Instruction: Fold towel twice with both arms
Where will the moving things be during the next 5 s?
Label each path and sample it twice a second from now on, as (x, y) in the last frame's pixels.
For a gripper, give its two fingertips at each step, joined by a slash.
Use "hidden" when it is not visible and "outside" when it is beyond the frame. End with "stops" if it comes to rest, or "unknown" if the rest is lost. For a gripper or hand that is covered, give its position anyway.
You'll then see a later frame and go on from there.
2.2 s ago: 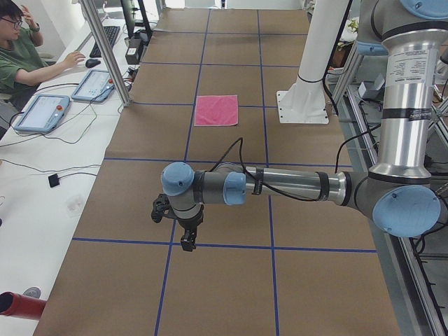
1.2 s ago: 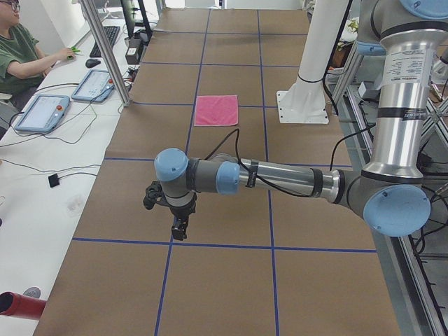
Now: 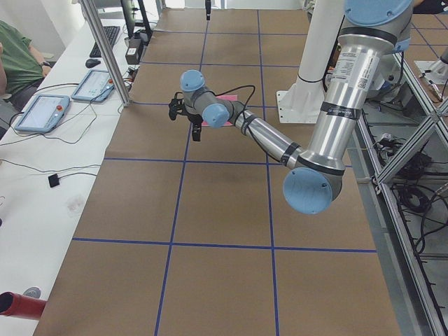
robot's left gripper: (197, 141)/(200, 124) (217, 125)/(214, 110) (233, 121)/(229, 107) (235, 125)/(232, 113) (235, 126)/(232, 114) (236, 125)/(233, 116) (236, 125)/(234, 116) (237, 125)/(234, 117) (237, 125)/(235, 117) (236, 122)/(236, 120) (236, 119)/(236, 119)
robot's right gripper: (210, 21)/(209, 17) (212, 35)/(213, 32) (214, 44)/(216, 41) stops

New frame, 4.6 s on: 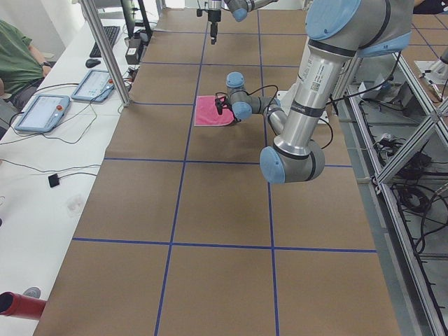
robot's right gripper: (214, 45)/(215, 43) (214, 47)/(216, 45) (221, 67)/(224, 63) (230, 88)/(233, 83) (232, 96)/(235, 90) (232, 98)/(235, 92) (232, 98)/(235, 93) stops

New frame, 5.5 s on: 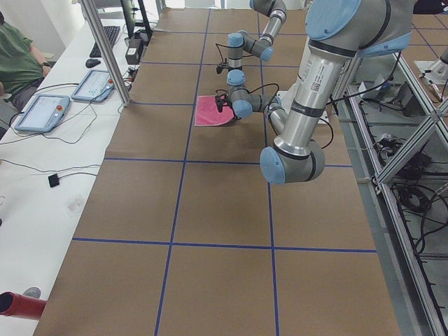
robot's left gripper: (236, 118)/(236, 118) (237, 113)/(237, 113) (232, 109)/(232, 109) (223, 110)/(223, 110) (220, 114)/(220, 114) (218, 114)/(218, 114) (214, 115)/(214, 115) stops
robot's right gripper: (236, 97)/(236, 97) (237, 92)/(237, 92) (234, 88)/(234, 88) (229, 86)/(229, 86) (223, 88)/(223, 88) (219, 88)/(219, 88) (214, 89)/(214, 89) (212, 89)/(212, 89) stops

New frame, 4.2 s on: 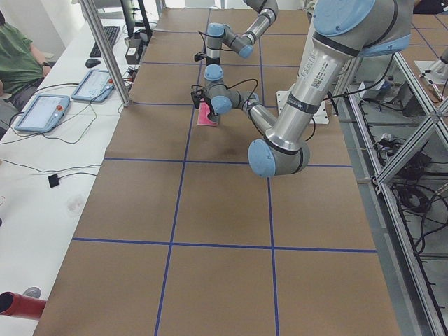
robot's left gripper: (212, 115)/(212, 115) (212, 116)/(212, 116) (211, 117)/(211, 117) (211, 116)/(210, 114) (212, 119)/(207, 106) (210, 120)/(205, 106) (209, 120)/(204, 106) (210, 118)/(205, 105) (208, 116)/(204, 103) (206, 113)/(202, 100) (204, 110)/(200, 97)
robot's right gripper: (211, 90)/(211, 90) (210, 91)/(210, 91) (208, 90)/(208, 90) (206, 90)/(208, 88) (203, 89)/(210, 84) (200, 84)/(207, 79) (197, 77)/(204, 72) (196, 74)/(203, 70) (195, 73)/(203, 69) stops

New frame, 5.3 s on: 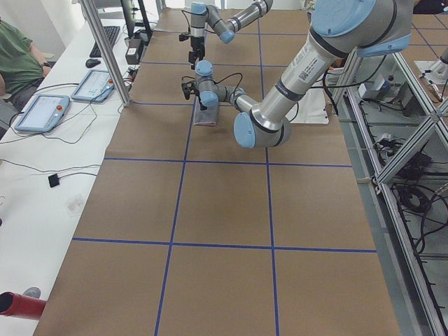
pink and grey towel: (206, 111) (206, 111) (206, 111) (206, 111) (206, 111) (206, 111) (206, 111) (206, 110) (206, 110) (208, 110) (217, 111)
robot's left gripper: (202, 109)/(198, 96) (196, 107)/(191, 94) (186, 105)/(181, 91) (184, 111)/(180, 97) (185, 113)/(180, 99) (185, 115)/(181, 100) stops
robot's right gripper: (194, 70)/(201, 66) (194, 70)/(201, 66) (199, 72)/(206, 69) (211, 87)/(218, 82) (218, 95)/(223, 89) (216, 97)/(221, 90) (215, 96)/(219, 91) (214, 97)/(219, 92) (215, 97)/(217, 95) (217, 92)/(217, 92) (232, 94)/(232, 94)

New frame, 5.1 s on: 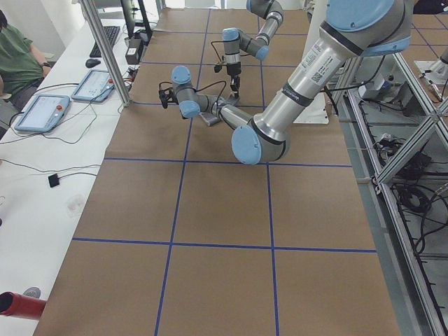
pink and grey towel: (219, 111) (231, 115) stops
robot's left gripper: (184, 117)/(180, 103) (183, 118)/(178, 103) (183, 120)/(179, 105) (190, 124)/(185, 108) (212, 120)/(204, 106) (241, 119)/(233, 107) (257, 121)/(249, 109) (259, 121)/(252, 111) (259, 121)/(252, 112) (258, 121)/(253, 113) (256, 116)/(255, 115)
robot's right gripper: (237, 98)/(237, 98) (248, 107)/(248, 107) (241, 106)/(243, 103) (217, 86)/(223, 82) (206, 69)/(209, 64) (205, 64)/(206, 58) stops

